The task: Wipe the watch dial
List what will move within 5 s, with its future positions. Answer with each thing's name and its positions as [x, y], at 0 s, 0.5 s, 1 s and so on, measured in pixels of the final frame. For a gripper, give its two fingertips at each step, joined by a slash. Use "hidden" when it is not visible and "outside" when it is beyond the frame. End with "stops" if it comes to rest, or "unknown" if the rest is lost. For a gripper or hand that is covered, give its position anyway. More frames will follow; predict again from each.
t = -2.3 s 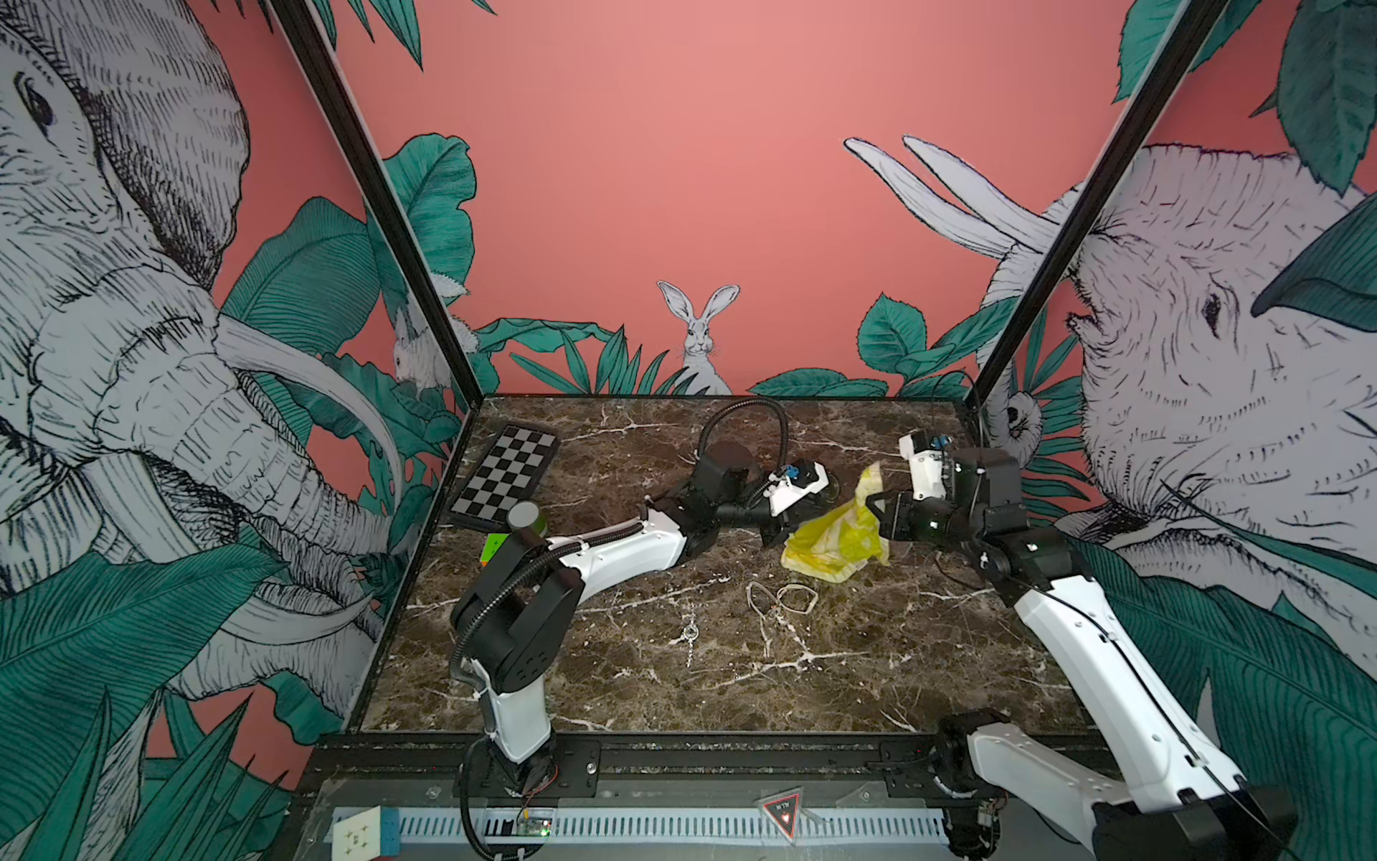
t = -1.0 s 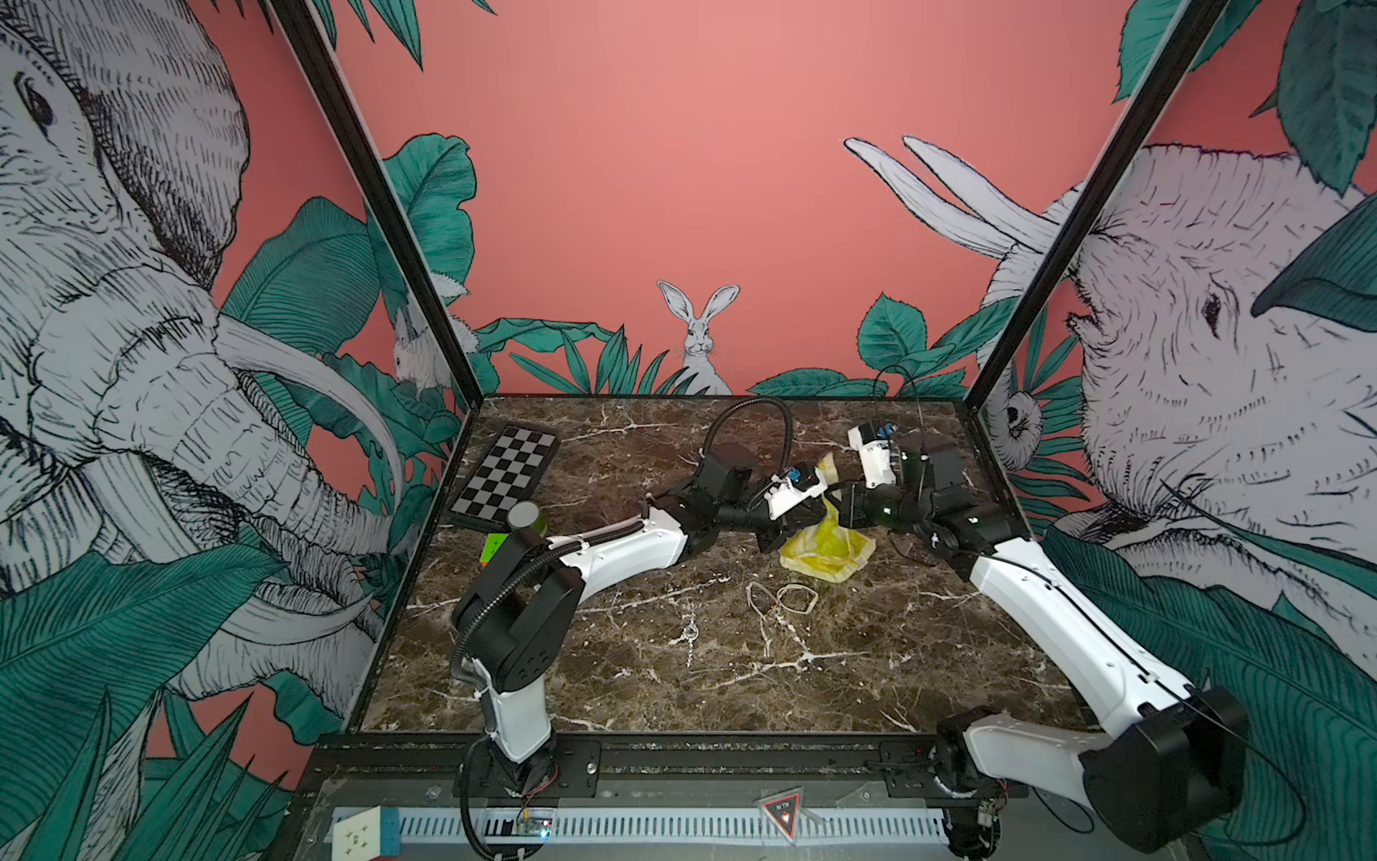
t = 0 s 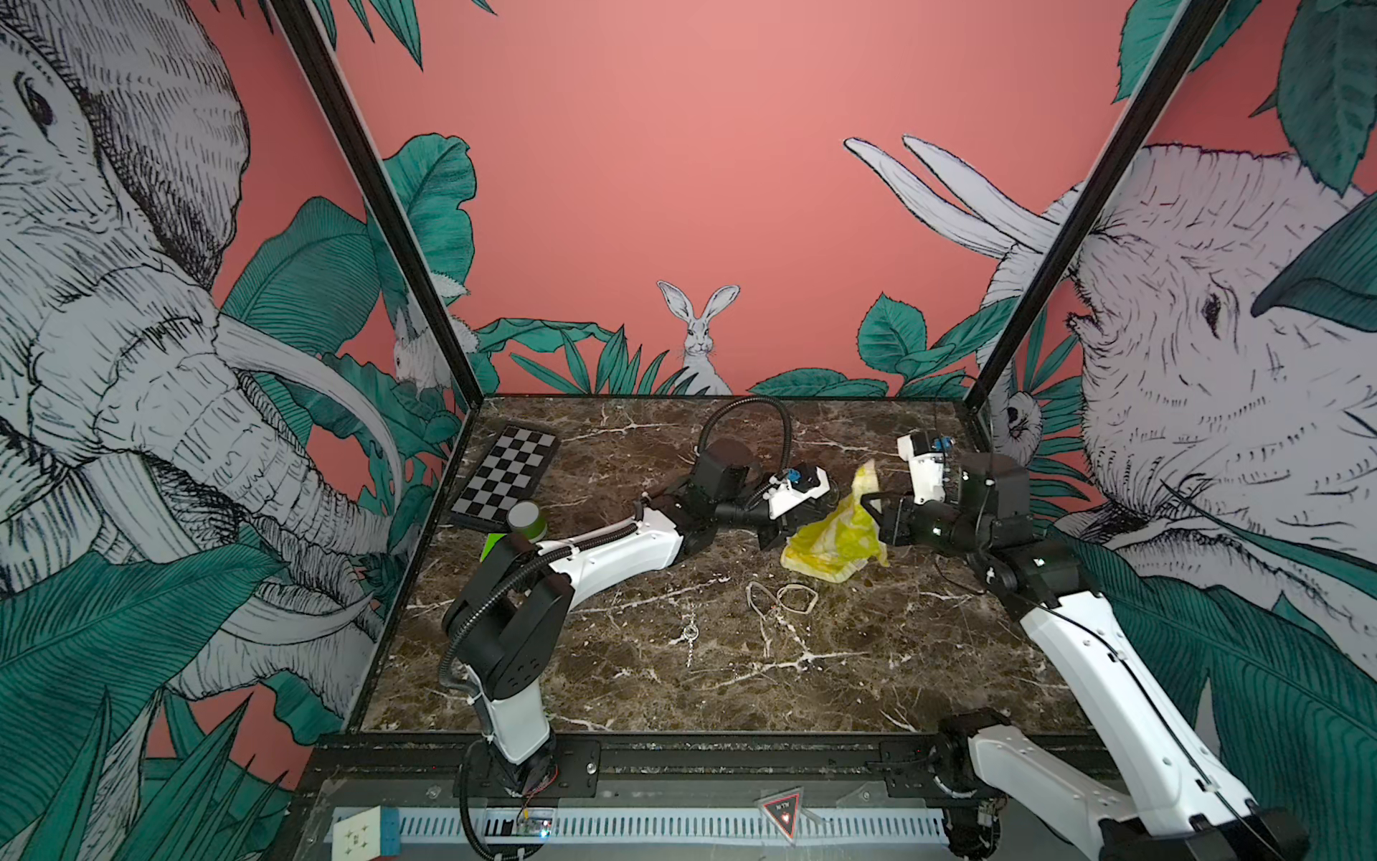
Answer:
black watch: [820, 510] [818, 512] [814, 514] [813, 516] [811, 518] [800, 524] [783, 531] [763, 540] [711, 528] [654, 514] [630, 518]
robot's left gripper: [823, 511]/[823, 513] [824, 512]/[825, 514] [819, 515]/[819, 517] [814, 519]/[815, 520] [811, 523]/[812, 524] [793, 544]/[794, 546] [782, 551]/[783, 553] [765, 559]/[765, 561] [704, 534]/[705, 535] [651, 506]/[652, 506] [640, 513]/[641, 513]
robot's right gripper: [860, 506]/[861, 506] [830, 496]/[831, 496] [819, 500]/[819, 500] [820, 504]/[820, 504] [843, 512]/[844, 512] [869, 513]/[869, 513] stops

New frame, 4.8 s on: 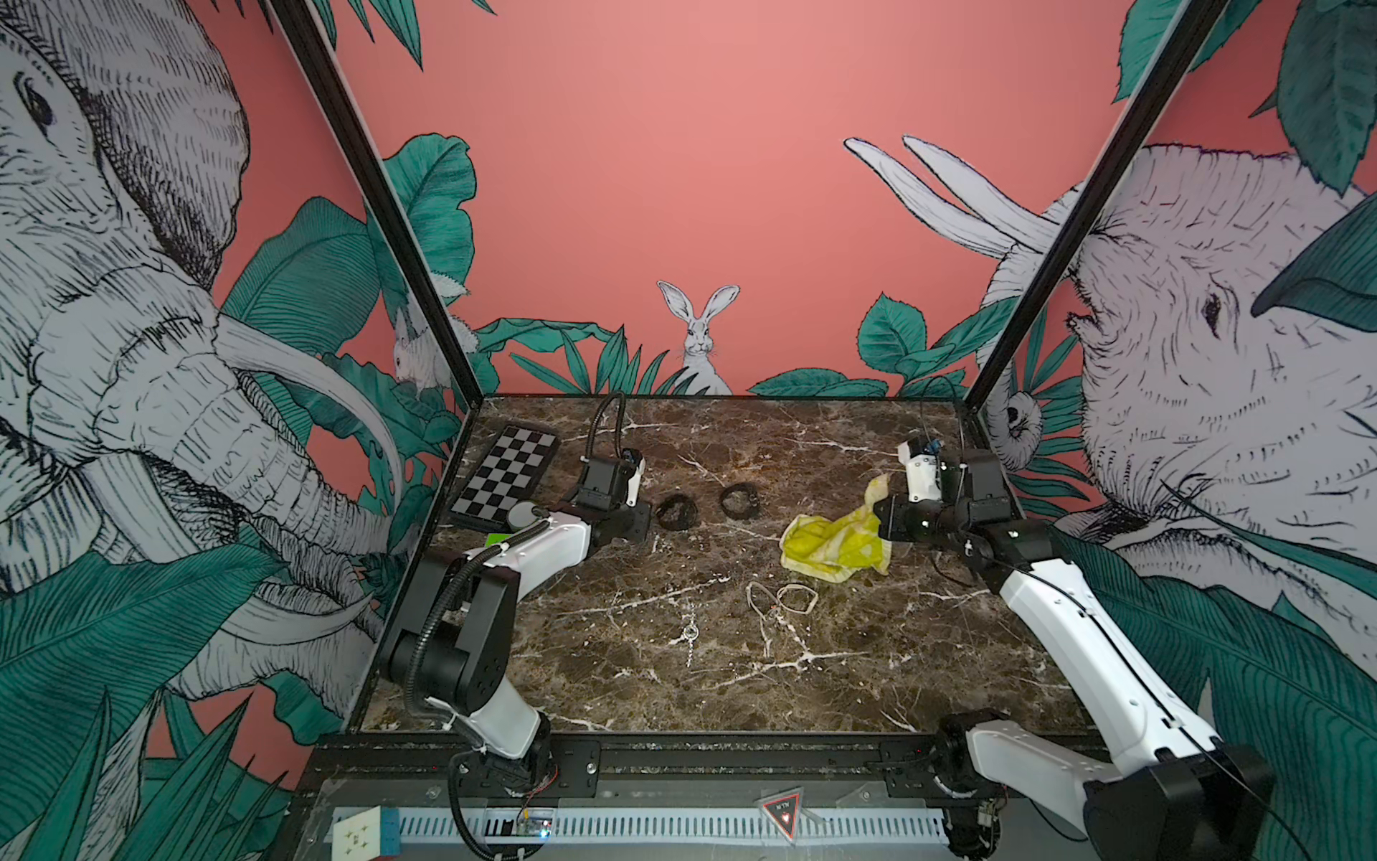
yellow cloth: [837, 540] [839, 540] [841, 540] [848, 546] [857, 553] stops
robot's left gripper: [637, 512]/[638, 512] [633, 522]/[638, 522] [625, 511]/[646, 511] [652, 513]/[674, 518] [734, 574]/[747, 596] [748, 597]/[755, 622] [761, 583]/[764, 610] [758, 593]/[758, 618] [759, 596]/[759, 619] [765, 604]/[765, 621] [765, 611]/[765, 626]
robot's right gripper: [872, 512]/[873, 512] [875, 510]/[876, 510] [879, 510]/[879, 511] [880, 513]/[880, 513] [900, 534]/[901, 534] [910, 548]/[911, 548] stops

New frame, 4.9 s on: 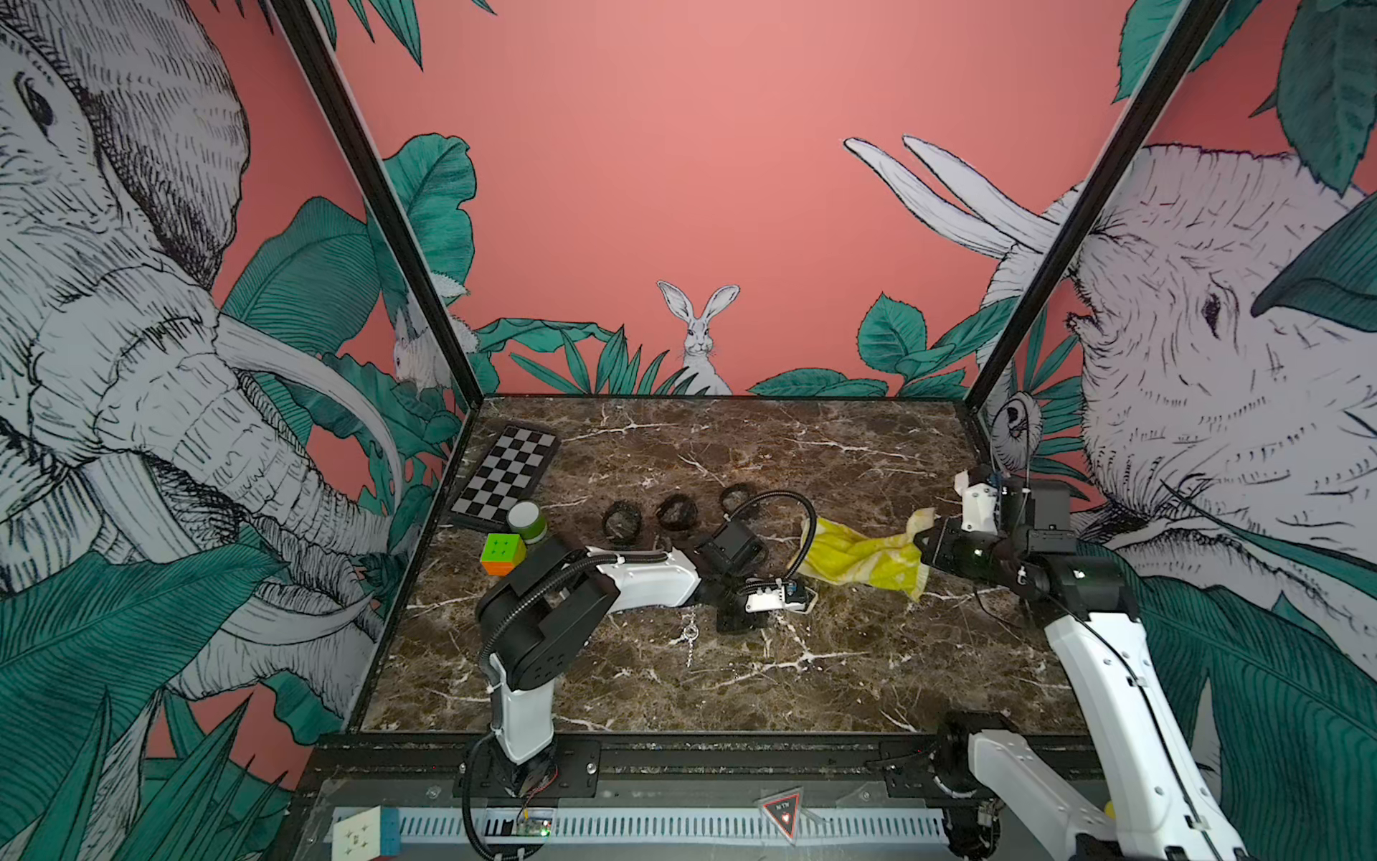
yellow cloth: [863, 557] [863, 557] [863, 556] [856, 540] [843, 525] [833, 528] stops
thin pale watch: hidden hidden hidden [788, 577] [783, 532] [795, 524] [802, 521] stops
robot's left gripper: [765, 611]/[766, 625] [765, 618]/[765, 618] [761, 620]/[761, 620] [785, 565]/[785, 565] [782, 509]/[782, 509] [800, 506]/[800, 506] [811, 505]/[811, 505] stops
robot's right gripper: [912, 541]/[912, 541] [911, 541]/[912, 541] [912, 540]/[912, 540] [881, 507]/[882, 507] [863, 467]/[863, 467] [844, 482]/[844, 482] [820, 496]/[820, 496] [816, 501]/[816, 501] [830, 515]/[830, 515] [845, 496]/[845, 496] [837, 499]/[837, 499]

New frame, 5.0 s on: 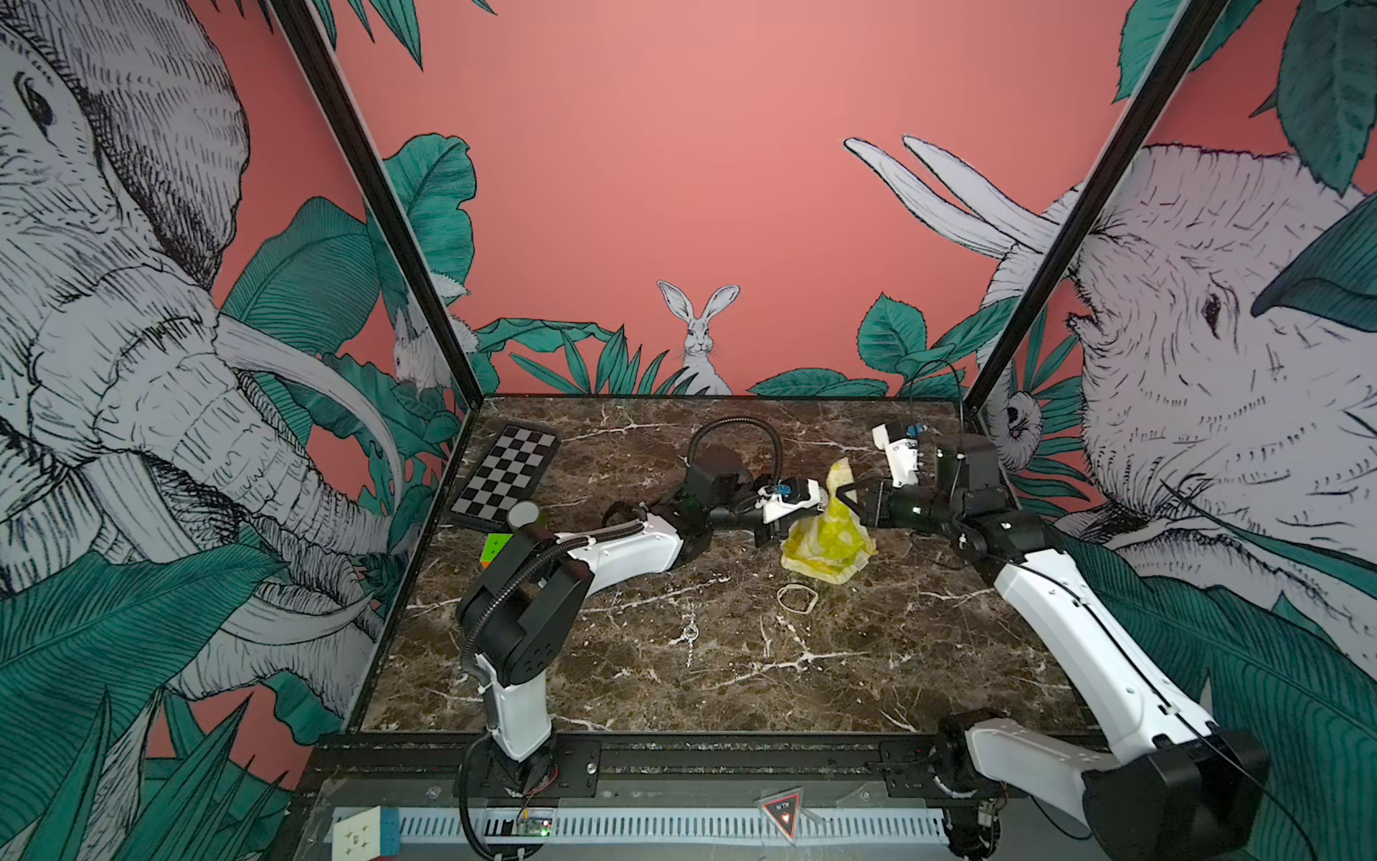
yellow cloth: [828, 536] [826, 540] [830, 539] [834, 538] [831, 537] [828, 538] [830, 542] [853, 529] [867, 515] stops
thin pale watch: [809, 521] [809, 523] [809, 526] [809, 529] [809, 530] [810, 530] [811, 530] [792, 545] [751, 557] [729, 567] [716, 573]
robot's left gripper: [820, 509]/[820, 509] [822, 515]/[822, 515] [820, 517]/[820, 518] [821, 520]/[821, 521] [821, 520]/[821, 520] [827, 518]/[827, 518] [828, 520]/[828, 520] [812, 522]/[812, 522] [747, 549]/[747, 549] [735, 557]/[735, 557] [716, 548]/[724, 554]
robot's right gripper: [837, 499]/[837, 499] [823, 506]/[823, 506] [828, 505]/[828, 505] [846, 507]/[847, 507] [838, 500]/[839, 500] [827, 503]/[827, 503] [836, 505]/[836, 505] [887, 488]/[887, 488] [917, 461]/[918, 461] stops

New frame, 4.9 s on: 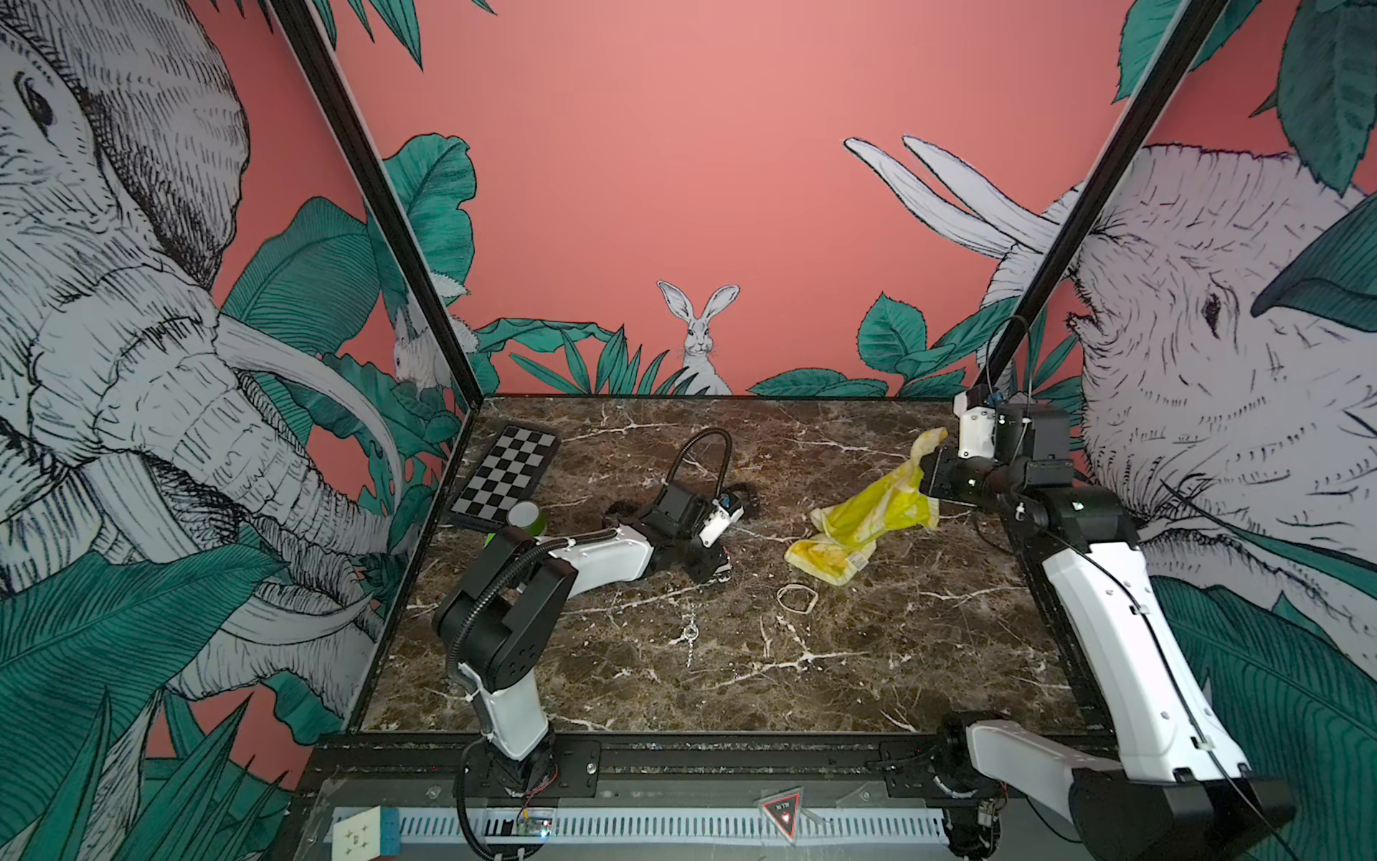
yellow cloth: [869, 517] [867, 523] [871, 532] [874, 540] [874, 540] [874, 540] [874, 540] [875, 542] [876, 542] [870, 563] [871, 575]
robot's left gripper: [717, 549]/[724, 556] [722, 535]/[729, 543] [774, 589]/[776, 601] [799, 607]/[799, 621] [802, 605]/[801, 619] [799, 604]/[798, 618] [805, 600]/[804, 614] [802, 614]/[802, 615] [798, 613]/[798, 613] [787, 562]/[787, 562] [768, 570]/[768, 570]
robot's right gripper: [917, 467]/[918, 468] [914, 479]/[914, 479] [917, 498]/[918, 498] [917, 512]/[918, 512] [920, 511]/[921, 511] [921, 509]/[921, 510] [919, 510]/[919, 510] [923, 513]/[924, 513] [925, 513]/[926, 514] [898, 530]/[899, 530] [922, 523]/[953, 535]

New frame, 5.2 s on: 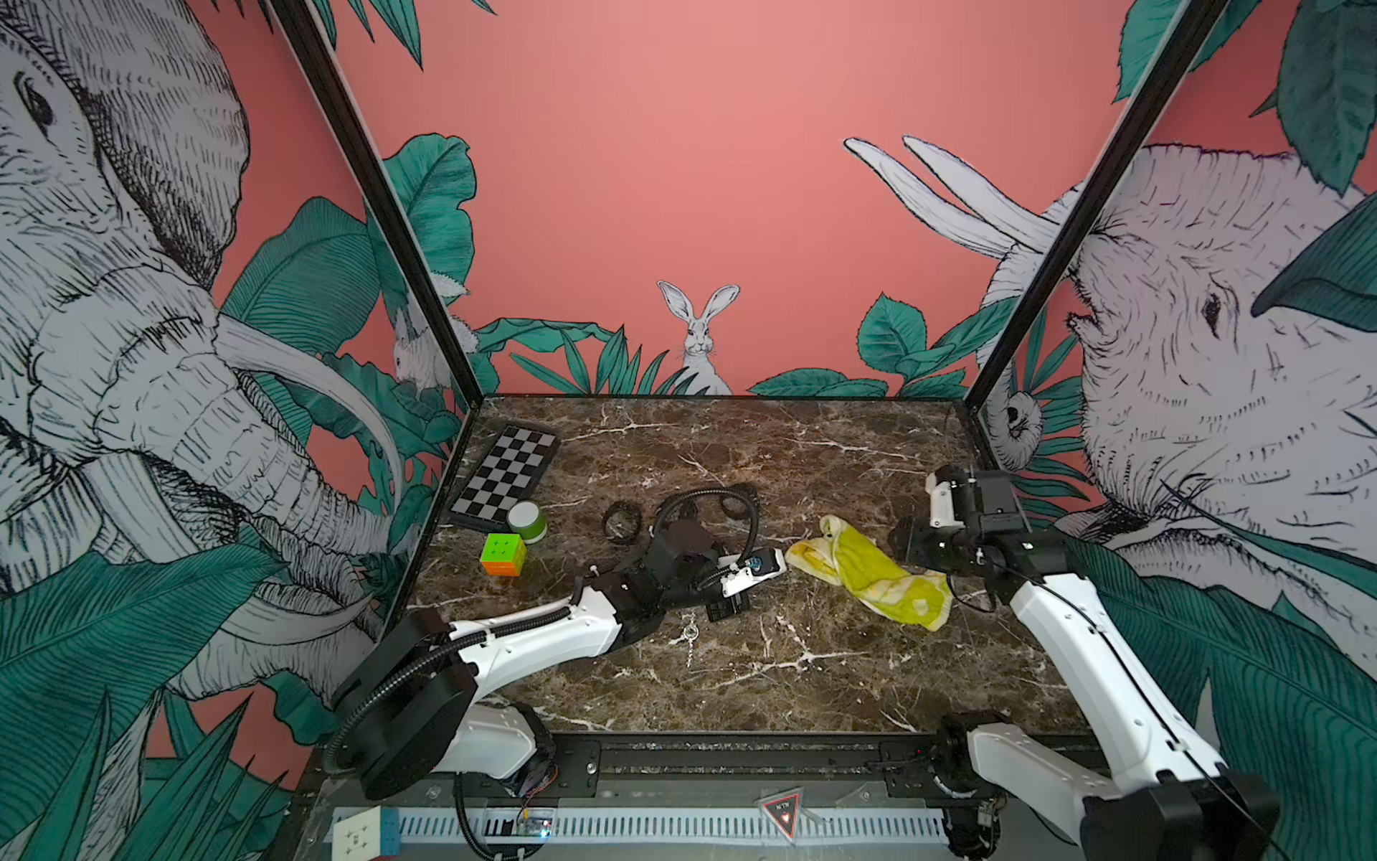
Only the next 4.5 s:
yellow cloth: [874, 577] [871, 577] [871, 577] [865, 577] [851, 573] [822, 564] stops
thin pale watch: [775, 585] [770, 588] [770, 588] [773, 585] [789, 569] [799, 550] stops
robot's left gripper: [768, 572]/[768, 572] [764, 576]/[764, 576] [764, 575]/[764, 575] [763, 576]/[763, 576] [791, 552]/[791, 552] [799, 534]/[799, 534] [812, 531]/[812, 531] stops
robot's right gripper: [887, 540]/[915, 547] [841, 559]/[863, 562] [831, 575]/[846, 576] [835, 574]/[835, 574] [822, 528]/[822, 528] [817, 518]/[817, 518] [811, 518]/[811, 518] [818, 523]/[818, 523] [839, 524]/[840, 524] [821, 525]/[821, 525]

